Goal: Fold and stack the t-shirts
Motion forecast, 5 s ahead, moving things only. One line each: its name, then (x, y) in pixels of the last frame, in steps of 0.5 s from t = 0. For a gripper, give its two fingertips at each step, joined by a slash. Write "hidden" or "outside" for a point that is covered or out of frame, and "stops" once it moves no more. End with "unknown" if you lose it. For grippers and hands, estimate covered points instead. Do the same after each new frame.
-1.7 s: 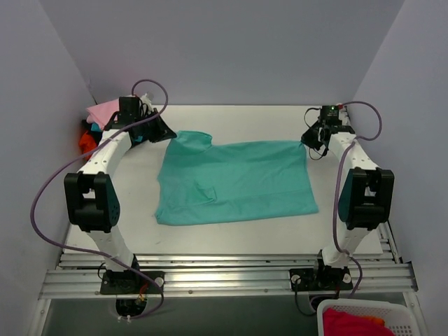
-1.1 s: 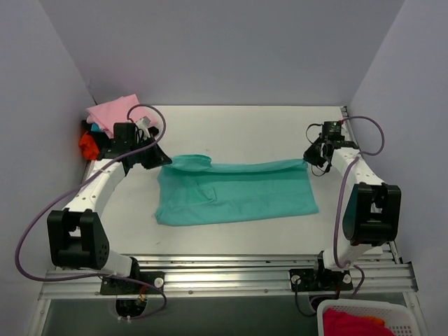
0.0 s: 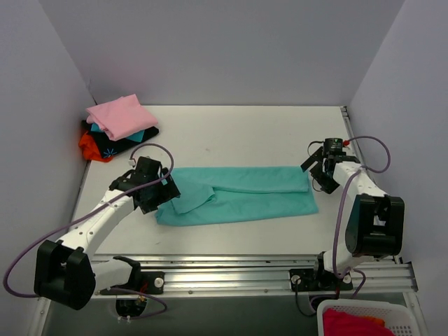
teal t-shirt: (235, 195) (235, 195) (241, 190) (242, 183) (245, 177) (245, 176) (238, 176) stops
robot's left gripper: (158, 207)/(178, 195) (167, 219)/(184, 206) (178, 215)/(183, 210) (185, 202)/(185, 201) (194, 159)/(194, 159) (215, 134)/(215, 134) (226, 130)/(227, 130) (208, 122)/(221, 114) (182, 102)/(198, 93) (188, 220)/(210, 215) (199, 251)/(220, 246)
robot's right gripper: (306, 171)/(322, 187) (303, 175)/(319, 190) (306, 177)/(309, 179) (305, 173)/(306, 174) (309, 199)/(310, 199) (278, 220)/(279, 221) (243, 226)/(244, 226) (235, 215)/(260, 222) (239, 187)/(266, 193) (268, 210)/(287, 219) (266, 224)/(281, 234)

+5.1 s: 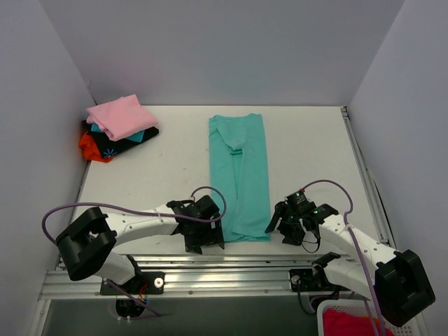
teal t-shirt: (239, 178) (239, 178) (239, 178) (239, 178) (239, 176) (237, 165) (234, 157) (233, 155) stops
robot's left gripper: (202, 252)/(223, 246) (205, 238)/(225, 233) (207, 240)/(223, 236) (216, 237)/(221, 235) (215, 234)/(215, 234) (210, 201)/(210, 201) (208, 167)/(208, 167) (206, 149)/(223, 141) (180, 133)/(195, 120) (181, 200)/(198, 188) (194, 186)/(210, 174)
robot's right gripper: (267, 231)/(282, 240) (263, 230)/(274, 237) (263, 231)/(270, 235) (266, 233)/(267, 234) (270, 232)/(271, 233) (261, 197)/(263, 198) (259, 179)/(260, 179) (249, 142)/(265, 150) (277, 120)/(295, 134) (263, 178)/(282, 191) (249, 182)/(267, 193)

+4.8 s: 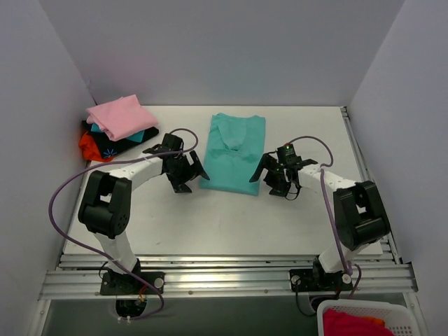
teal t-shirt: (234, 153) (234, 153) (234, 153) (234, 153) (233, 155) (228, 167) (227, 166) (231, 162) (231, 161) stops
robot's left gripper: (192, 190)/(208, 178) (197, 188)/(213, 175) (196, 187)/(212, 175) (202, 185)/(207, 181) (202, 182)/(202, 182) (193, 185)/(193, 185) (196, 166)/(196, 166) (189, 137)/(202, 125) (177, 155)/(190, 142) (192, 173)/(204, 160) (205, 164)/(216, 153)
robot's right gripper: (251, 180)/(270, 191) (247, 183)/(260, 191) (252, 189)/(253, 189) (253, 190)/(254, 190) (255, 190)/(256, 190) (263, 182)/(264, 182) (261, 170)/(262, 170) (252, 125)/(272, 134) (266, 153)/(286, 163) (271, 160)/(292, 171) (283, 166)/(305, 178)

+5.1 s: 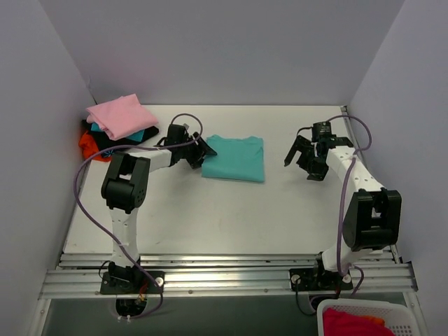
teal t-shirt: (234, 159) (230, 150) (201, 127) (172, 118) (131, 106) (105, 103) (107, 111) stops
robot's left gripper: (208, 163)/(216, 154) (218, 152)/(218, 152) (188, 115)/(188, 115) (167, 102)/(167, 102) (102, 93)/(102, 93) (82, 93)/(84, 86) (76, 105)/(83, 86) (31, 79)/(41, 54) (170, 157)/(192, 150) (140, 150)/(165, 142) (134, 155)/(160, 147)
robot's right gripper: (286, 165)/(308, 178) (299, 166)/(321, 179) (295, 167)/(316, 181) (293, 170)/(313, 183) (289, 174)/(309, 187) (286, 174)/(306, 186) (286, 176)/(306, 189) (286, 174)/(306, 187) (271, 145)/(294, 154) (275, 132)/(302, 139) (278, 132)/(305, 139)

